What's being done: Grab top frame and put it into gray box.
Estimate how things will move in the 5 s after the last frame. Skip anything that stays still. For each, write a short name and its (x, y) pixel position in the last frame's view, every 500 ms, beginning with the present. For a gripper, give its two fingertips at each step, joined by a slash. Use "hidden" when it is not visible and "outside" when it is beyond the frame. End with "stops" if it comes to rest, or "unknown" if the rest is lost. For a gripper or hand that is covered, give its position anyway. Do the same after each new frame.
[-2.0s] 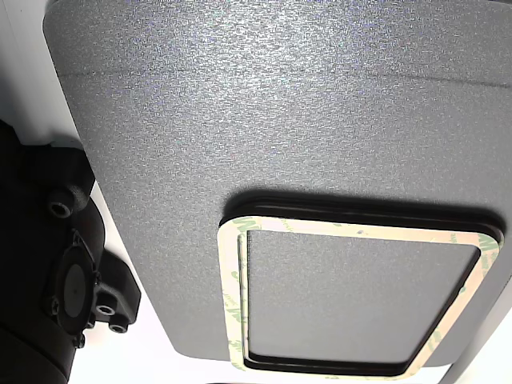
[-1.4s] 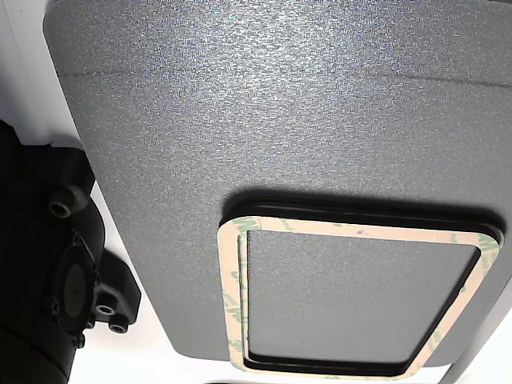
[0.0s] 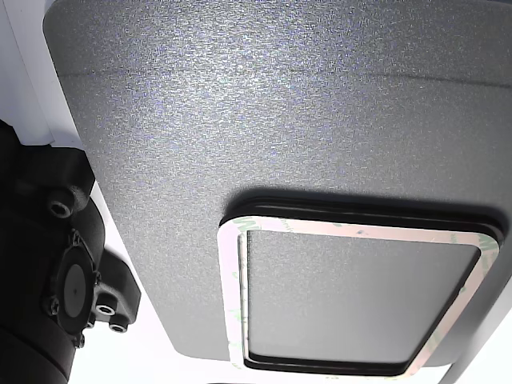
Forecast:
black frame with adhesive backing: (347, 295) (347, 295) (347, 295) (347, 295) (347, 295) (348, 298) (354, 309) (375, 329) (459, 382) hidden hidden
black two-finger gripper: outside outside outside (456, 324)/(508, 330) (454, 302)/(498, 306) (455, 288)/(490, 289) (467, 300)/(493, 301) (476, 309)/(496, 310) outside outside outside

